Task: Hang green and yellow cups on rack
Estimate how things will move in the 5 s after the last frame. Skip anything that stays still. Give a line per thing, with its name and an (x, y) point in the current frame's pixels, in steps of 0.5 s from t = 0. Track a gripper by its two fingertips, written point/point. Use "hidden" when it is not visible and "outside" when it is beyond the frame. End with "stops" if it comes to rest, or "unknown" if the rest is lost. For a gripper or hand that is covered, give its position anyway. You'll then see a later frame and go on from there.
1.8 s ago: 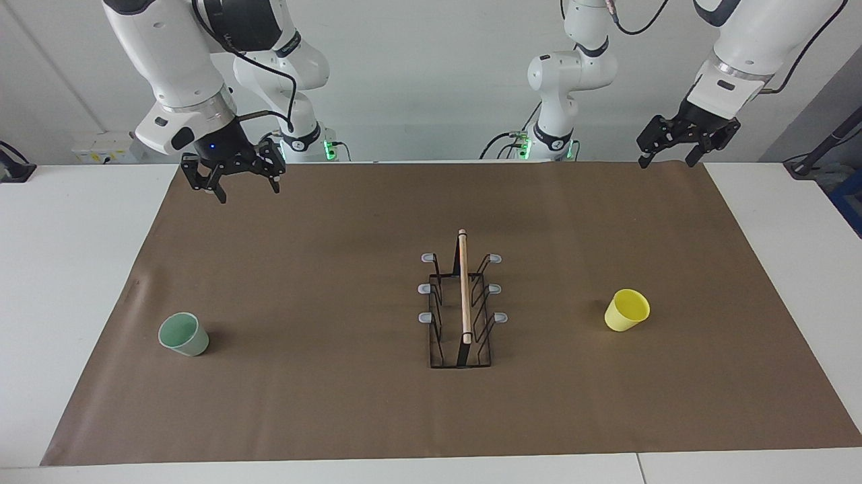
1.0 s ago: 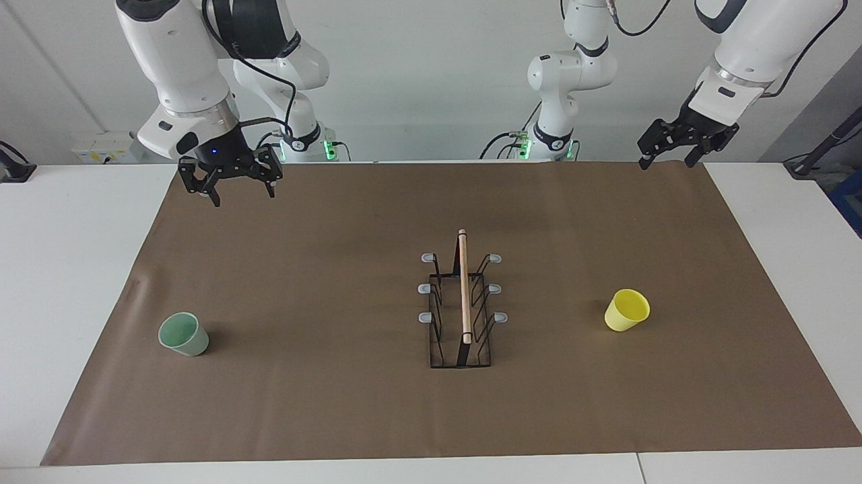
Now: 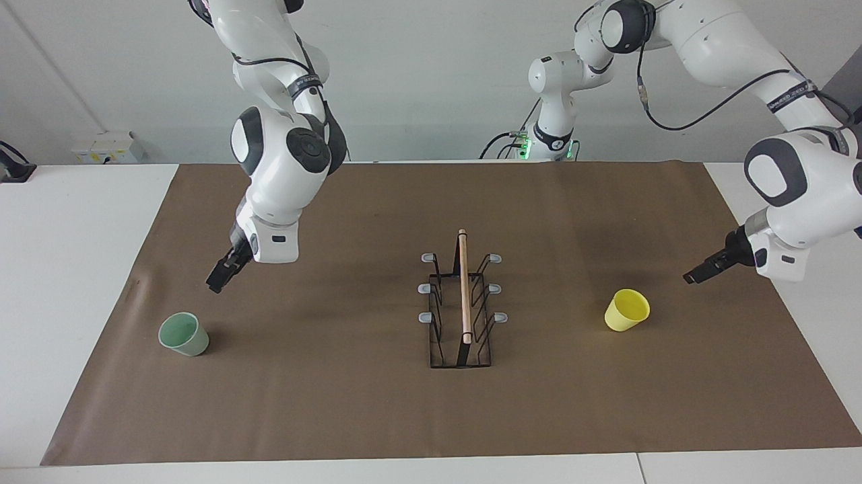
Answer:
robot's left gripper: (690, 279)/(716, 261) (689, 309)/(693, 284) (710, 317)/(686, 288) (687, 301)/(663, 272) (670, 307)/(644, 278) (657, 315)/(630, 286) (645, 319)/(617, 292) (641, 328)/(611, 301) (641, 332)/(610, 306) (630, 335)/(608, 316) (636, 338)/(616, 317)
robot's right gripper: (214, 288)/(242, 260) (210, 302)/(217, 266) (235, 329)/(235, 294) (239, 341)/(235, 308) (222, 348)/(216, 315) (211, 349)/(205, 318) (202, 352)/(194, 322) (194, 353)/(184, 324) (187, 354)/(175, 327) (185, 353)/(176, 334) (196, 353)/(190, 334)

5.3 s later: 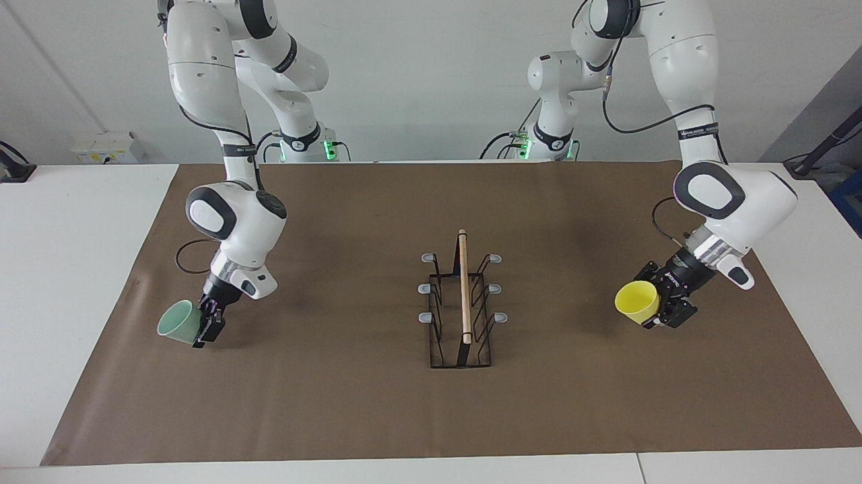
green cup: (182, 323) (228, 305) (285, 289) (342, 268) (376, 240) (380, 229) (398, 237) (419, 250) (430, 262) (430, 266) (428, 270)
yellow cup: (638, 302) (652, 286) (653, 276) (648, 270) (627, 260) (594, 247) (581, 242) (562, 245) (541, 248) (528, 250) (517, 250)
robot's left gripper: (646, 328)/(631, 307) (660, 309)/(655, 290) (654, 296)/(661, 277) (654, 293)/(665, 274) (627, 282)/(640, 260) (596, 267)/(607, 244) (577, 261)/(589, 240) (566, 265)/(578, 244) (546, 271)/(558, 251) (527, 272)/(541, 252) (519, 270)/(533, 250)
robot's right gripper: (196, 347)/(195, 328) (238, 329)/(247, 308) (292, 310)/(309, 287) (350, 287)/(369, 262) (379, 266)/(396, 236) (385, 249)/(401, 218) (401, 251)/(418, 224) (427, 264)/(443, 238) (432, 274)/(448, 249) (434, 282)/(448, 259) (423, 289)/(445, 257)

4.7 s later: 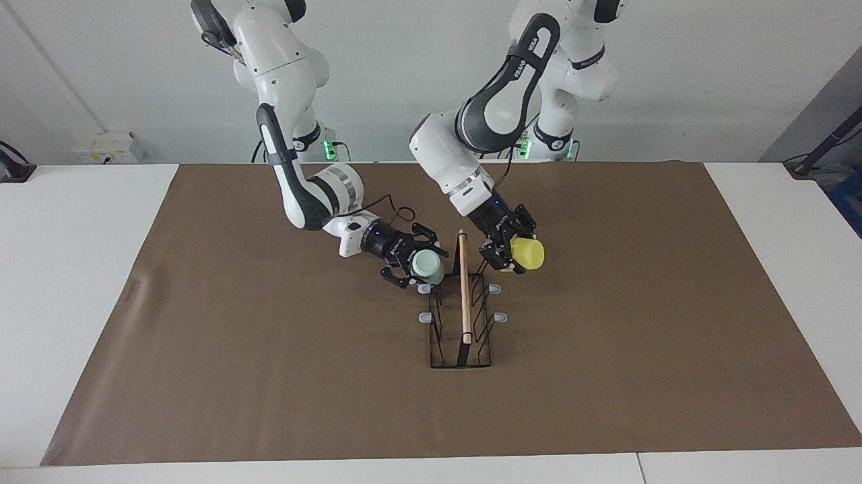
yellow cup: (523, 253) (514, 249) (508, 246) (508, 247) (491, 266) stops
robot's left gripper: (525, 274)/(539, 254) (514, 268)/(528, 248) (510, 267)/(525, 248) (509, 268)/(524, 249) (504, 269)/(524, 242) (512, 267)/(531, 240) (578, 277)/(592, 246) (634, 300)/(645, 269) (680, 305)/(688, 276) (708, 286)/(720, 262) (681, 206)/(714, 193)
robot's right gripper: (430, 284)/(448, 257) (421, 291)/(443, 259) (406, 291)/(429, 261) (373, 291)/(398, 264) (329, 304)/(353, 279) (292, 313)/(312, 289) (250, 321)/(267, 293) (229, 307)/(248, 271) (229, 255)/(258, 218) (248, 199)/(288, 169) (254, 161)/(299, 142)

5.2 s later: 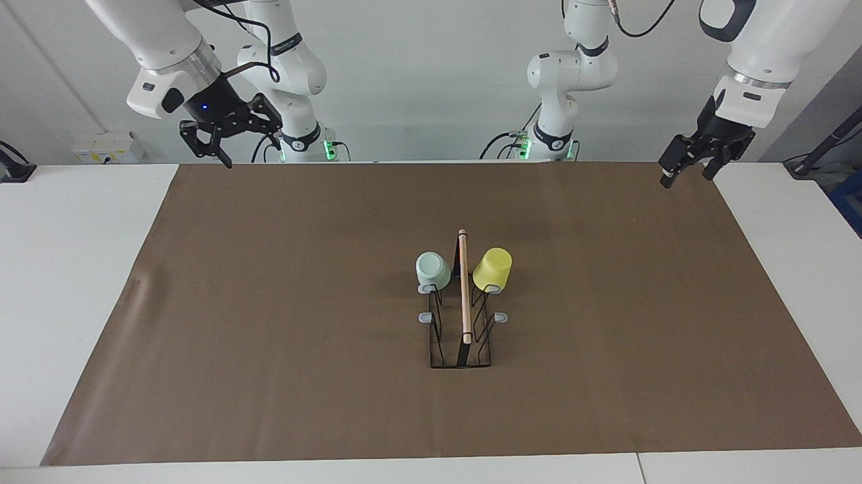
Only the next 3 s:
robot's left gripper: (668, 184)/(707, 176) (643, 158)/(688, 156) (643, 156)/(688, 155) (645, 156)/(690, 154) (649, 162)/(694, 160) stops
robot's right gripper: (232, 164)/(278, 148) (204, 192)/(253, 179) (205, 203)/(255, 195) (191, 202)/(241, 192) (175, 197)/(228, 190) stops

